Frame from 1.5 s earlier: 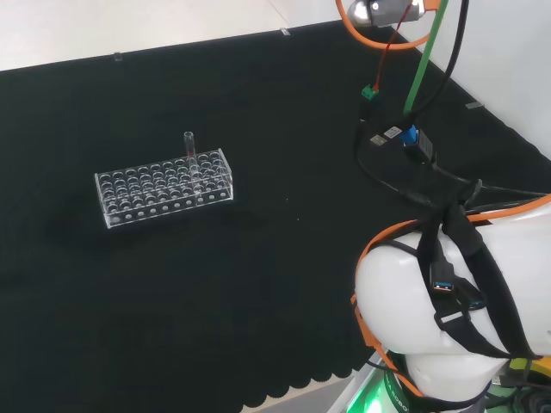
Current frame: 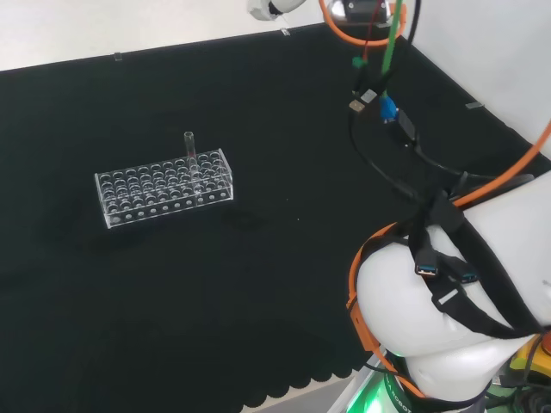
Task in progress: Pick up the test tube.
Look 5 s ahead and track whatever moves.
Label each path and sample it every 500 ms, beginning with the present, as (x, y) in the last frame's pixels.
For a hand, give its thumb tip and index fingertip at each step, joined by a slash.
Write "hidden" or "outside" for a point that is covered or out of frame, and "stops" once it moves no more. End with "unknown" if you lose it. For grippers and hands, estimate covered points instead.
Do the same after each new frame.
black and white robot hand: (255, 12)/(248, 0) (237, 25)/(234, 0) (220, 39)/(219, 0) (205, 64)/(204, 27) (194, 92)/(190, 59) (193, 111)/(188, 80) (192, 130)/(186, 100) (186, 146)/(180, 117) (182, 154)/(175, 126) (189, 155)/(180, 128) (190, 156)/(183, 132)

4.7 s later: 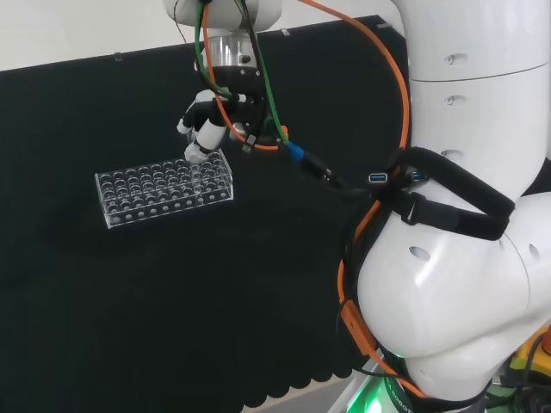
clear glass test tube: (194, 167) (193, 168) (193, 168) (193, 169) (193, 170) (193, 168) (192, 164) (190, 161) (188, 155) (188, 146) (187, 135)
black and white robot hand: (191, 156)/(182, 129) (190, 156)/(183, 134) (188, 157)/(183, 139) (188, 157)/(184, 142) (188, 155)/(184, 143) (189, 153)/(184, 142) (189, 151)/(182, 139) (186, 148)/(179, 136) (184, 142)/(177, 130) (184, 133)/(176, 121) (184, 121)/(176, 109)

